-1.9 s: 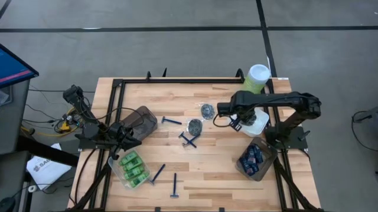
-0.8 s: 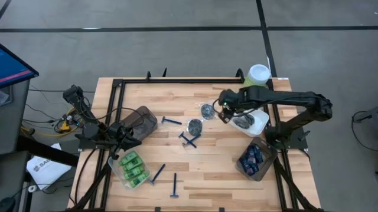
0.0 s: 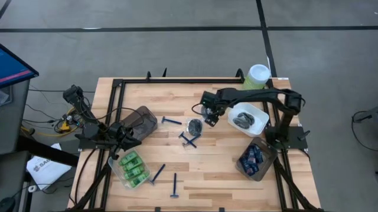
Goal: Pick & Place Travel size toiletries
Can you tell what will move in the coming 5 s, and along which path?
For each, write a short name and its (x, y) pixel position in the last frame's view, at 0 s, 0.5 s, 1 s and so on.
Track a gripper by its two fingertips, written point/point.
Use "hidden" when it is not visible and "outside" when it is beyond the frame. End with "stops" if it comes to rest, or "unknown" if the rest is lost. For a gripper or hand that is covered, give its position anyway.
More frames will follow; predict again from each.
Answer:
round grey item in clear wrapper: (207, 111) (207, 111) (207, 111) (207, 110) (218, 113) (231, 117) (245, 121) (252, 126) (251, 124) (248, 123) (246, 122)
robot's right gripper: (212, 118)/(217, 112) (213, 120)/(217, 114) (215, 119)/(216, 119) (211, 116)/(211, 116) (206, 112)/(206, 112) (221, 112)/(221, 112) (240, 121)/(240, 121) (252, 130)/(252, 130) (249, 129)/(255, 125) (216, 127)/(220, 122) (193, 123)/(198, 117)

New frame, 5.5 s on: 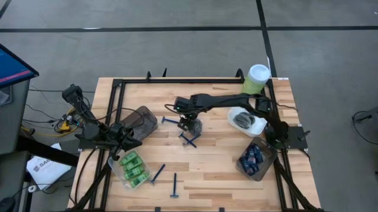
round grey item in clear wrapper: (195, 127) (196, 125) (197, 123) (203, 120) (216, 117) (222, 121) (248, 127) (251, 124) stops
robot's right gripper: (184, 122)/(189, 116) (189, 123)/(191, 120) (193, 120)/(193, 120) (192, 116)/(192, 116) (208, 110)/(208, 110) (216, 112)/(216, 112) (244, 118)/(244, 118) (250, 115)/(250, 115) (244, 112)/(248, 111) (228, 110)/(234, 107) (232, 127)/(234, 126)

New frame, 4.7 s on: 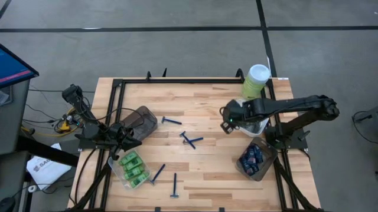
robot's left gripper: (141, 143)/(141, 144) (141, 143)/(141, 144) (141, 143)/(141, 144) (141, 143)/(141, 144) (141, 140)/(141, 140) (139, 134)/(139, 134) (137, 117)/(137, 117) (135, 110)/(135, 110) (128, 103)/(127, 103) (149, 115)/(148, 121) (173, 119)/(174, 131)
robot's right gripper: (228, 119)/(232, 116) (221, 129)/(221, 128) (198, 136)/(201, 130) (190, 136)/(190, 130) (220, 138)/(219, 137) (249, 126)/(249, 126) (258, 109)/(258, 109) (253, 113)/(253, 113) (251, 117)/(251, 117) (245, 121)/(245, 121) (238, 127)/(238, 127)

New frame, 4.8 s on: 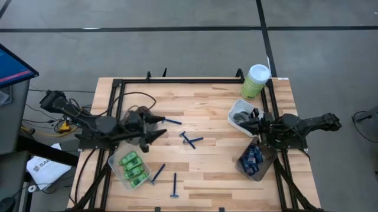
blue disposable razor: (171, 121) (171, 121) (171, 121) (171, 121) (171, 121) (171, 119) (165, 106) (157, 98) (144, 111) (136, 120) (137, 122)
robot's left gripper: (165, 117)/(166, 128) (179, 116)/(180, 126) (177, 111)/(178, 121) (177, 114)/(177, 123) (177, 119)/(177, 127) (177, 121)/(177, 123) (180, 114)/(180, 115) (158, 93)/(158, 93) (143, 106)/(144, 106) (143, 116)/(143, 116) (142, 120)/(143, 120)

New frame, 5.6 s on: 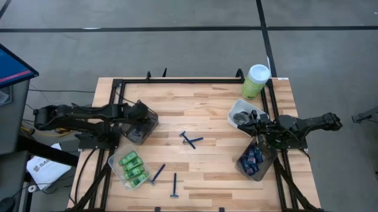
blue disposable razor: (193, 140) (193, 140) (193, 140) (193, 140) (193, 140) (193, 140) (193, 141) (193, 137) (187, 115) (157, 111) (144, 117)
robot's left gripper: (146, 117)/(152, 121) (176, 111)/(178, 119) (192, 132)/(192, 141) (189, 135)/(189, 144) (185, 135)/(186, 144) (186, 137)/(186, 146) (186, 139)/(186, 143) (186, 141)/(186, 142) (179, 118)/(180, 120) (152, 112)/(153, 113) (140, 118)/(141, 118)

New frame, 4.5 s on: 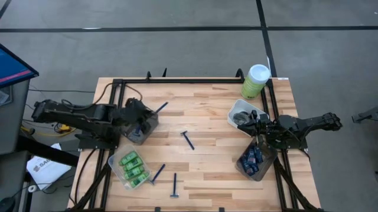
blue disposable razor: (158, 110) (144, 116) (144, 122) (145, 124) (147, 126) (149, 128) hidden hidden hidden hidden (147, 130)
robot's left gripper: (154, 111)/(154, 112) (140, 117)/(141, 118) (140, 125)/(141, 126) (144, 129)/(144, 129) (141, 130)/(146, 134) (150, 128)/(155, 133) (164, 124)/(166, 134) (177, 134)/(177, 145) (183, 142)/(182, 153) (184, 143)/(181, 154) (195, 145)/(191, 156)

